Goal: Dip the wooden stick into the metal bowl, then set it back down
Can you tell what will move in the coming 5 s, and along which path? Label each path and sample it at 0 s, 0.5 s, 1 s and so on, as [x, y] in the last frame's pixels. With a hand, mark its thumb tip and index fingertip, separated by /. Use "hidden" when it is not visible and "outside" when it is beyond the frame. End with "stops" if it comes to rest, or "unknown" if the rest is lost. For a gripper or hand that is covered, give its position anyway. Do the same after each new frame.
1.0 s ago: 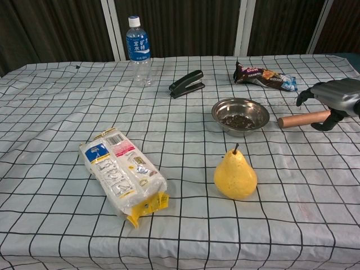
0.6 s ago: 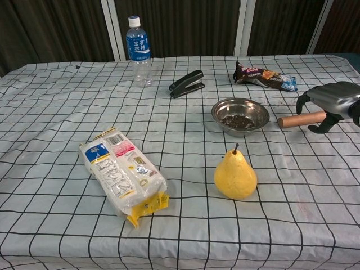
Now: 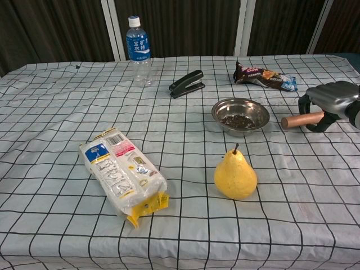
wooden stick: [326, 116] [330, 100] [333, 78] [359, 93] [359, 102] [359, 91] [359, 94] [358, 79] [282, 47] [247, 63] [245, 78]
five-fingered robot hand: [307, 126]/[304, 116] [308, 96]/[310, 80] [326, 62]/[326, 66] [343, 86]/[345, 79] [354, 79]/[355, 71] [349, 66]/[353, 56] [357, 71]/[358, 59] outside [274, 16]/[269, 30] [236, 38]/[231, 44] [232, 57]/[227, 61]

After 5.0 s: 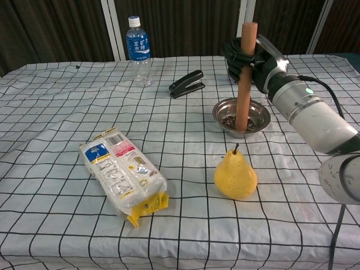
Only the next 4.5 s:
wooden stick: [245, 78] [245, 62] [247, 75] [247, 73] [268, 33] [341, 83] [346, 113] [342, 124] [331, 116] [331, 116]
five-fingered robot hand: [232, 57]/[227, 61] [233, 38]/[228, 43] [236, 51]/[231, 56] [235, 48]/[230, 54] [251, 13]/[247, 20] [301, 95]/[309, 77] [312, 122]/[313, 109] [310, 128]/[305, 113] [312, 126]/[305, 93] [330, 114]/[323, 62]

